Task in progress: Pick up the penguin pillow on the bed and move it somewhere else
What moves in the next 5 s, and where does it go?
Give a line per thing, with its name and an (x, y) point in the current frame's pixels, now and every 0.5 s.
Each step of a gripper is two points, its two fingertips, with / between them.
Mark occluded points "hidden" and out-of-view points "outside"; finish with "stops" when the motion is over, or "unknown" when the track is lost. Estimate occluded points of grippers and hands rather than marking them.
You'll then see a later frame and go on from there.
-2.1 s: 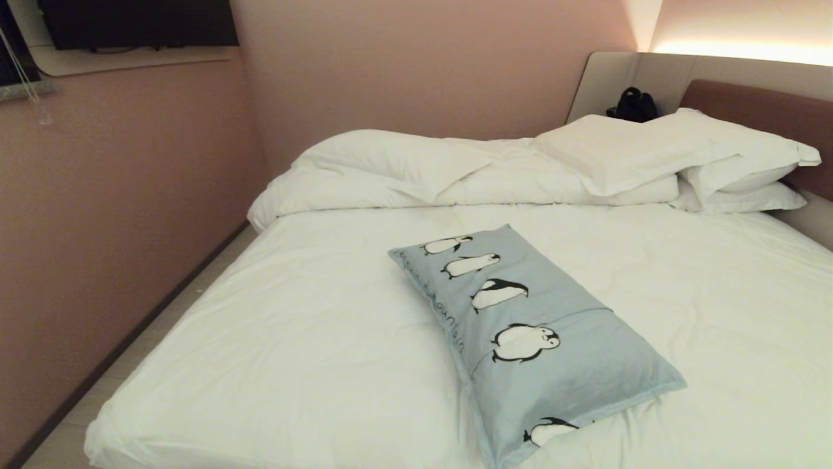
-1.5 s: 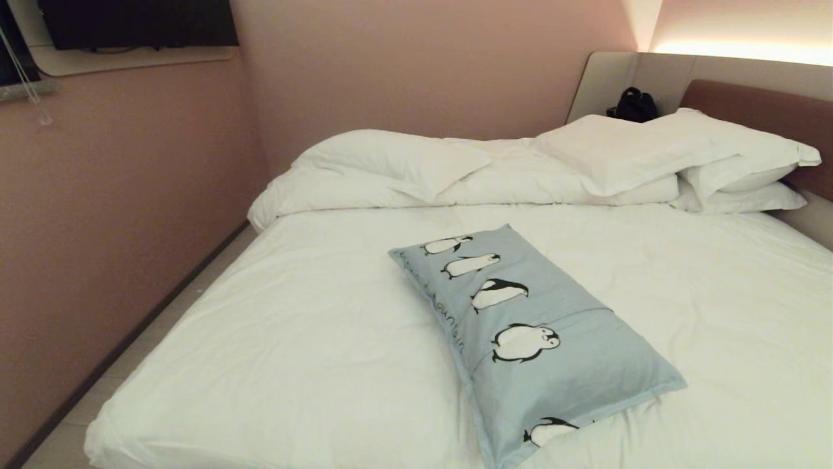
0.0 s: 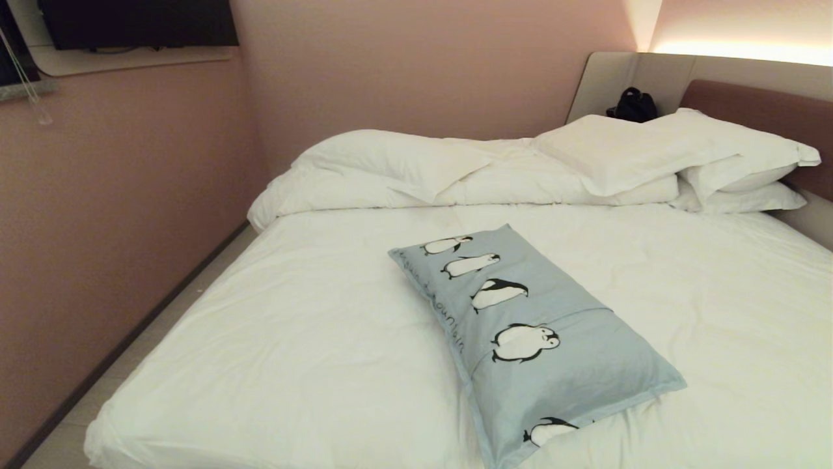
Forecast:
robot's right gripper: outside (813, 463)/(814, 463) (693, 369)/(694, 369) (623, 297)/(623, 298) (600, 287)/(609, 291) (587, 286)/(614, 299) (578, 274)/(606, 289) (562, 269)/(588, 285) (558, 271)/(585, 283) (553, 282)/(577, 288) (533, 299)/(552, 308)

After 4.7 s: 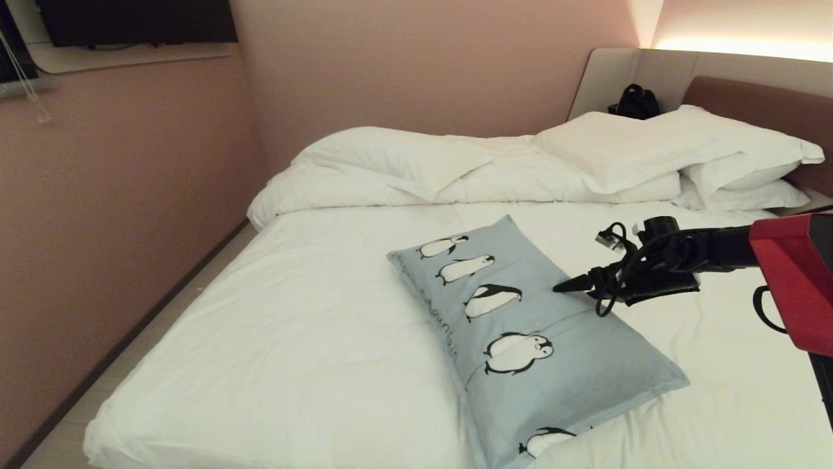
blue penguin pillow: (527, 331) (519, 335) (517, 335) (515, 335) (513, 334) (511, 334) (509, 333) (519, 325) (543, 309) (568, 294) (612, 264)
robot's right gripper: (548, 289)/(570, 295) (530, 301)/(549, 310) (525, 301)/(543, 311) (521, 302)/(538, 313) (517, 300)/(534, 312) (514, 300)/(525, 307) (518, 304)/(520, 306) (518, 296)/(520, 297) (533, 246)/(535, 247) (556, 214)/(559, 216) (598, 176)/(603, 178)

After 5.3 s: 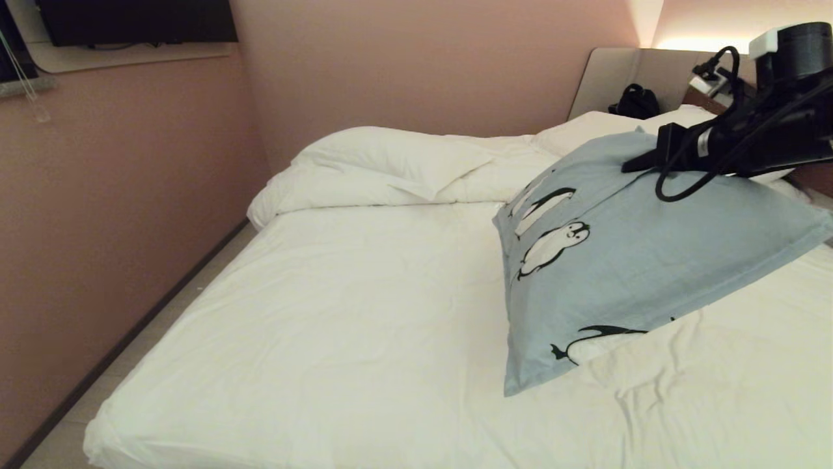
blue penguin pillow: (638, 246) (684, 247) (703, 249) (718, 252) (710, 262) (715, 262) (716, 264) (718, 266) (718, 267) (726, 273) (729, 260)
robot's right gripper: (621, 162)/(625, 164) (672, 147)/(676, 147) (710, 150)/(714, 151) (714, 159)/(717, 160) (712, 170)/(715, 170) (712, 170)/(715, 171) (710, 172)/(713, 173) (710, 172)/(713, 173) (710, 172)/(713, 173) (707, 175)/(710, 176) (729, 165)/(732, 166)

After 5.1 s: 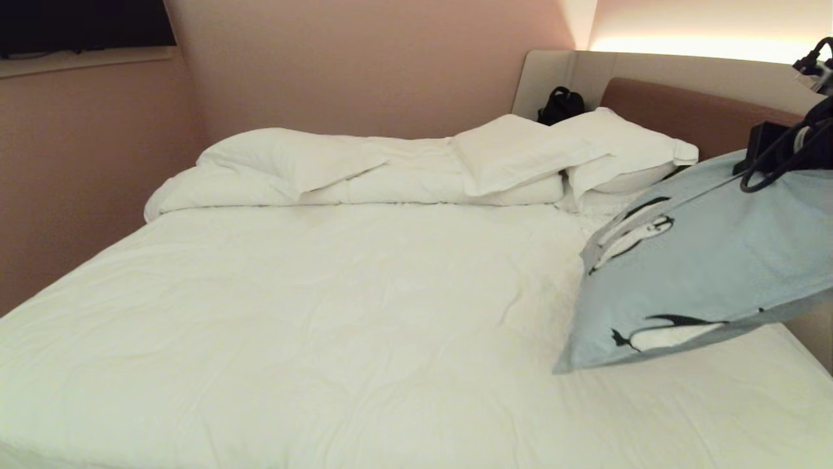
blue penguin pillow: (729, 258) (764, 275) (772, 280) (777, 284) (779, 283) (770, 271) (753, 267) (737, 260) (744, 258) (750, 270) (755, 284)
robot's right gripper: (733, 166)/(736, 166) (774, 177)/(777, 177) (787, 189)/(790, 188) (782, 195)/(785, 194) (790, 182)/(793, 181) (814, 158)/(818, 157) (813, 172)/(817, 172) (822, 185)/(825, 186) outside outside outside

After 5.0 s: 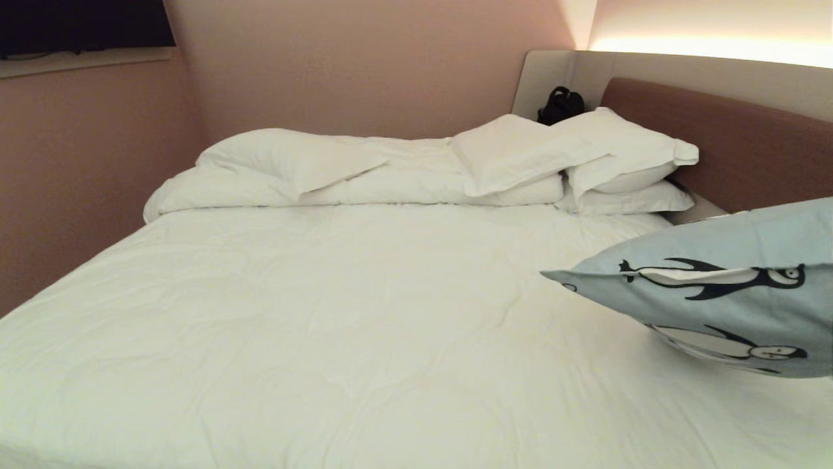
blue penguin pillow: (755, 284) (778, 304) (791, 347) (781, 336) (771, 326) (768, 318) (775, 312) (789, 307) (787, 301) (783, 295) (777, 291)
robot's right gripper: outside outside outside outside (830, 268)/(832, 269) (819, 244)/outside (825, 205)/outside outside outside outside outside

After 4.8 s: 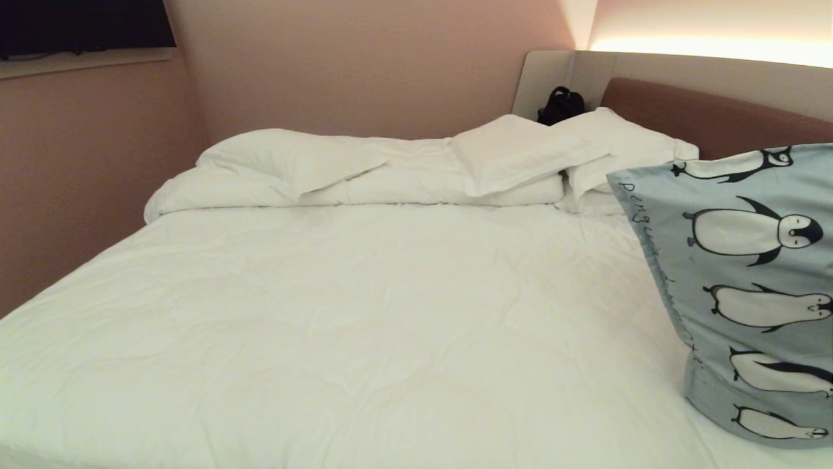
blue penguin pillow: (780, 292) (774, 289) (773, 285) (779, 288) (773, 277) (717, 292) (694, 300) stops
robot's right gripper: outside outside outside outside outside outside outside outside (806, 240)/(806, 240) (754, 244)/(754, 244) (749, 244)/(749, 245)

